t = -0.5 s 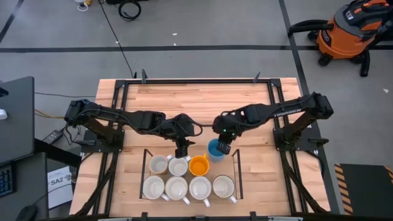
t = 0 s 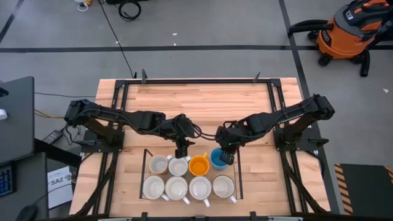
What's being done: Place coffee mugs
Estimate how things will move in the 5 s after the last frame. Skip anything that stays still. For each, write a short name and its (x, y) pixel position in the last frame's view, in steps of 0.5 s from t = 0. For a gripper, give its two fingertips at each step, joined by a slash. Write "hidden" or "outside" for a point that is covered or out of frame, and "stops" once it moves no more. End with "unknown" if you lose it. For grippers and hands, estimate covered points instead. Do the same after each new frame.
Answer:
robot's left gripper: (194, 136)/(195, 143) (194, 136)/(195, 143) (195, 136)/(195, 143) (195, 136)/(195, 143) (195, 136)/(195, 143) (198, 134)/(198, 141) (186, 122)/(185, 131) (156, 111)/(155, 119) (125, 106)/(122, 115) (119, 111)/(117, 119) (127, 118)/(124, 126)
robot's right gripper: (222, 149)/(222, 149) (222, 154)/(222, 154) (222, 155)/(222, 154) (221, 155)/(222, 153) (220, 157)/(222, 152) (205, 151)/(205, 147) (202, 136)/(201, 131) (214, 118)/(214, 112) (246, 101)/(245, 95) (274, 95)/(272, 89) (273, 102)/(271, 97)

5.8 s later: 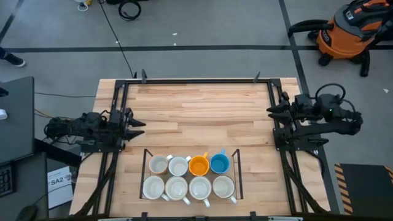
robot's left gripper: (146, 125)/(144, 132) (152, 126)/(151, 132) stops
robot's right gripper: (267, 115)/(266, 111) (260, 119)/(259, 115) (251, 123)/(250, 119) (246, 124)/(245, 120) stops

